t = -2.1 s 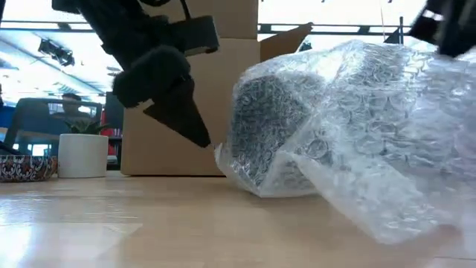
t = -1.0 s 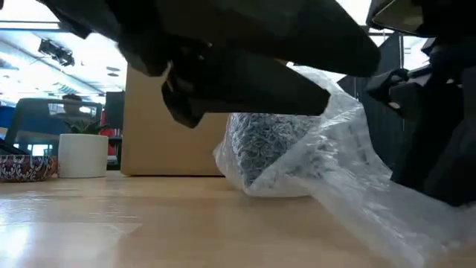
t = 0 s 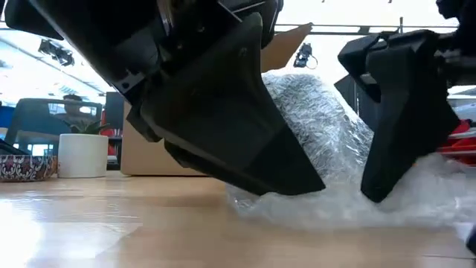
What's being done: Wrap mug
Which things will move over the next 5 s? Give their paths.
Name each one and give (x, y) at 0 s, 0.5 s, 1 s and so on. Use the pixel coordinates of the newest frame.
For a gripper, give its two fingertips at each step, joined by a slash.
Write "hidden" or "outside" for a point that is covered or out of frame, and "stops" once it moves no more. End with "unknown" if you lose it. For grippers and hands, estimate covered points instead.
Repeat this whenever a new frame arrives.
bubble wrap sheet: (338, 158) (340, 142) (342, 126) (344, 110) (318, 112) (316, 118) (316, 119) (325, 132) (328, 139) (328, 141) (330, 153)
left gripper: (324, 187)/(286, 192) (312, 151)/(285, 156) (301, 116)/(284, 121) (290, 80)/(283, 85) (272, 65)/(266, 73) (252, 39)/(245, 48) (252, 42)/(245, 51) (260, 48)/(250, 61) (246, 42)/(238, 66) (247, 109)/(251, 113) (251, 185)/(265, 168)
right gripper: (475, 252)/(373, 199) (433, 178)/(362, 143) (391, 105)/(351, 88) (350, 31)/(339, 33) (311, 31)/(300, 25) (291, 45)/(280, 40) (303, 36)/(288, 30) outside outside (387, 78)/(357, 65) (381, 152)/(338, 122)

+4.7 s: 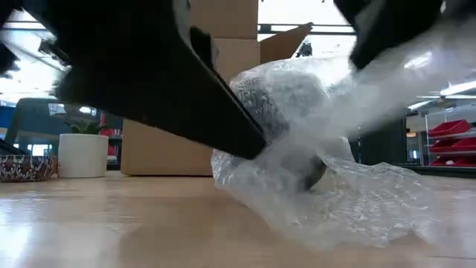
dark mug: (278, 132) (281, 134) (280, 134) (274, 135) (272, 134) (273, 135) (292, 132) (311, 129) (325, 129) (331, 129) (332, 130)
bubble wrap sheet: (329, 141) (331, 160) (316, 155) (306, 146) (296, 124) (295, 124) (307, 111) (323, 106) (337, 114) (346, 119) (352, 120)
left gripper: (254, 158)/(266, 144) (249, 204)/(264, 184) (270, 186)/(287, 169) (234, 120)/(246, 107) (229, 70)/(235, 64) (241, 76)/(249, 69) (243, 90)/(252, 84) (269, 81)/(272, 79) (315, 59)/(310, 63) (322, 49)/(316, 53) (302, 47)/(301, 48)
right gripper: (387, 78)/(357, 65) (377, 200)/(326, 160) (355, 211)/(309, 172) (350, 183)/(315, 155) (315, 134)/(316, 99) (307, 121)/(316, 86) (300, 64)/(301, 45) (327, 43)/(320, 30) (378, 71)/(368, 48) (389, 79)/(376, 57) (374, 74)/(358, 58)

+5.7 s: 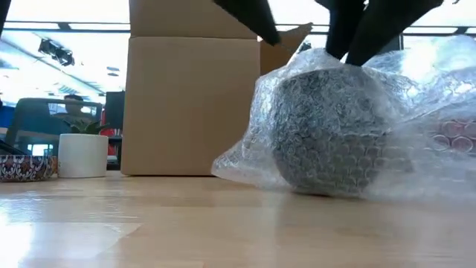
dark mug: (334, 131) (325, 131) (328, 131) (332, 132) (329, 132) (320, 132) (320, 132) (319, 132) (318, 133) (315, 133) (312, 133)
bubble wrap sheet: (361, 123) (364, 123) (368, 124) (372, 126) (373, 121) (372, 120) (358, 124) (348, 128) (340, 130) (337, 130) (334, 130)
left gripper: (274, 45)/(279, 40) (235, 48)/(241, 42) (277, 65)/(283, 59) (288, 77)/(294, 70) (270, 49)/(274, 42) (298, 72)/(297, 68) (302, 87)/(305, 79) (299, 81)/(302, 74) (296, 76)/(299, 70) (295, 86)/(299, 80) (294, 95)/(298, 88)
right gripper: (353, 66)/(333, 60) (338, 91)/(311, 86) (337, 96)/(313, 91) (332, 97)/(314, 92) (314, 82)/(304, 78) (308, 82)/(299, 76) (310, 49)/(305, 46) (319, 77)/(308, 73) (335, 100)/(320, 95) (371, 64)/(360, 59) (409, 55)/(401, 48)

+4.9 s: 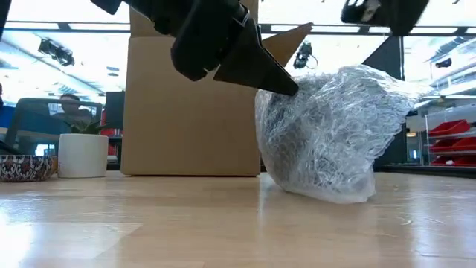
bubble wrap sheet: (334, 130) (331, 130) (323, 127) (325, 125) (326, 126) (325, 127) (324, 126) (317, 128) (308, 132) (313, 134) (310, 130)
left gripper: (294, 95)/(298, 88) (295, 95)/(299, 88) (295, 95)/(299, 88) (294, 95)/(299, 88) (293, 95)/(298, 88) (295, 93)/(300, 87) (296, 91)/(300, 84) (292, 83)/(296, 77) (282, 74)/(287, 69) (271, 75)/(277, 70) (288, 81)/(292, 75)
right gripper: (400, 35)/(393, 30) (416, 102)/(406, 94) (333, 59)/(323, 56) (309, 71)/(295, 74) outside (386, 45)/(379, 40) (336, 69)/(327, 63) (318, 81)/(309, 76) (314, 100)/(305, 95) (320, 118)/(311, 112) (311, 90)/(303, 85)

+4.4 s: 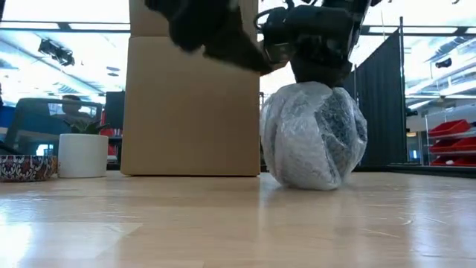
dark mug: (314, 136) (312, 135) (311, 136) (310, 137) (310, 137) (311, 137) (309, 138) (309, 138) (321, 138) (332, 138) (332, 137)
bubble wrap sheet: (313, 136) (310, 130) (309, 131) (309, 134) (309, 134) (309, 136) (300, 137) (300, 137) (316, 138) (332, 137) (335, 133)
left gripper: (266, 74)/(272, 69) (289, 80)/(294, 74) (282, 85)/(287, 78) (280, 91)/(285, 84) (280, 89)/(285, 82) (285, 84)/(289, 78) (254, 31)/(260, 25) (219, 3)/(224, 0) (218, 6)/(223, 2) (228, 34)/(233, 29) (231, 44)/(235, 39)
right gripper: (321, 123)/(312, 118) (314, 97)/(305, 92) (300, 63)/(295, 60) (294, 80)/(289, 77) (296, 82)/(290, 78) (297, 85)/(291, 81) (279, 81)/(273, 77) (292, 104)/(284, 99) (316, 122)/(308, 117) (337, 119)/(326, 115) (333, 93)/(324, 88)

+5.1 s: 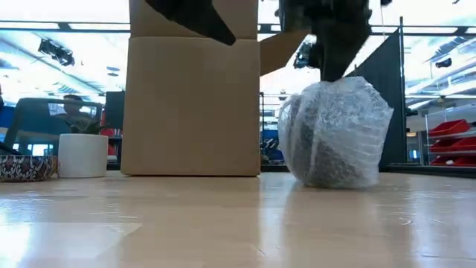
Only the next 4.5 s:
dark mug: (332, 137) (334, 138) (350, 135) (356, 134) (355, 134) (354, 135) (361, 133) (371, 131) (368, 130) (376, 128)
bubble wrap sheet: (335, 132) (339, 136) (368, 132) (379, 130) (377, 129) (376, 128) (380, 126) (385, 125) stops
left gripper: (231, 45)/(235, 39) (231, 45)/(235, 39) (243, 114)/(249, 110) (248, 142)/(255, 138) (249, 142)/(256, 138) (250, 142)/(257, 138) (251, 142)/(258, 138) (251, 143)/(258, 138) (249, 145)/(256, 140) (246, 146)/(253, 141)
right gripper: (331, 86)/(323, 82) (338, 123)/(326, 118) (361, 100)/(349, 96) (364, 92)/(353, 88) (355, 93)/(344, 88) (346, 95)/(335, 89) (353, 93)/(342, 87) (361, 85)/(349, 81) (338, 78)/(329, 73) (366, 100)/(352, 95)

